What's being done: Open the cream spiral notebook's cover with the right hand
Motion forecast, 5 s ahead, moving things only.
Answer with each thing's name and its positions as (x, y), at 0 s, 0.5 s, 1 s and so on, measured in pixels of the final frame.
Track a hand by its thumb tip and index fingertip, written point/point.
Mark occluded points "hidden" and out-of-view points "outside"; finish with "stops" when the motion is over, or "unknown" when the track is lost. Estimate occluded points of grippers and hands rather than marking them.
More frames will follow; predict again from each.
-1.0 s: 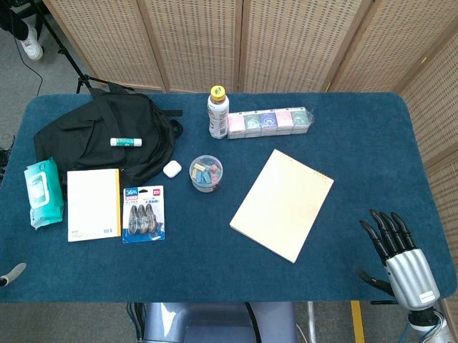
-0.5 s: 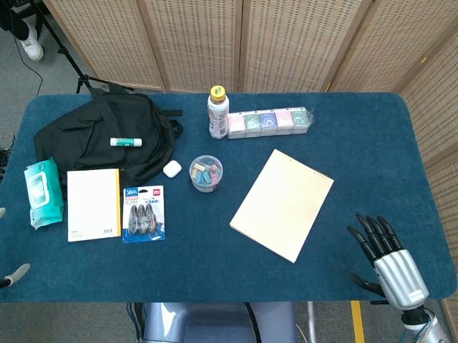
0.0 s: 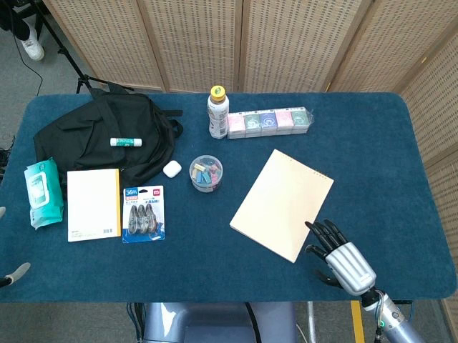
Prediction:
cream spiral notebook: (283, 205) (283, 205) (283, 205) (283, 205) (283, 204) (282, 202) (282, 201) (282, 201) (281, 203) (281, 214) (277, 230)
right robot hand: (316, 271)/(306, 250) (303, 267)/(292, 253) (296, 262)/(285, 252) (293, 262)/(283, 251) (292, 260)/(282, 248) (290, 256)/(282, 242) (292, 253)/(283, 237) (290, 251)/(285, 240) (288, 252)/(284, 244) (284, 264)/(278, 255) (278, 281)/(266, 270)

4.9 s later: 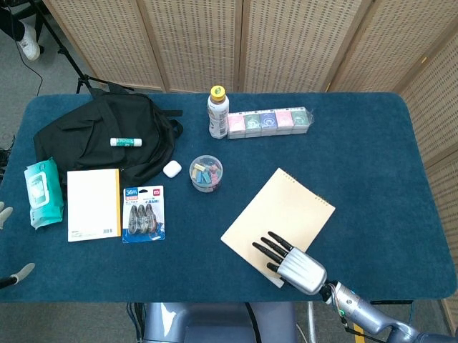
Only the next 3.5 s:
cream spiral notebook: (278, 227) (273, 245) (269, 258) (268, 257) (267, 254) (273, 239) (284, 224) (288, 218)
right robot hand: (280, 277)/(268, 266) (270, 295)/(258, 288) (268, 313)/(257, 307) (266, 297)/(256, 288) (278, 241)/(275, 232) (311, 187)/(314, 177) (344, 167)/(349, 157) (359, 163)/(373, 136)

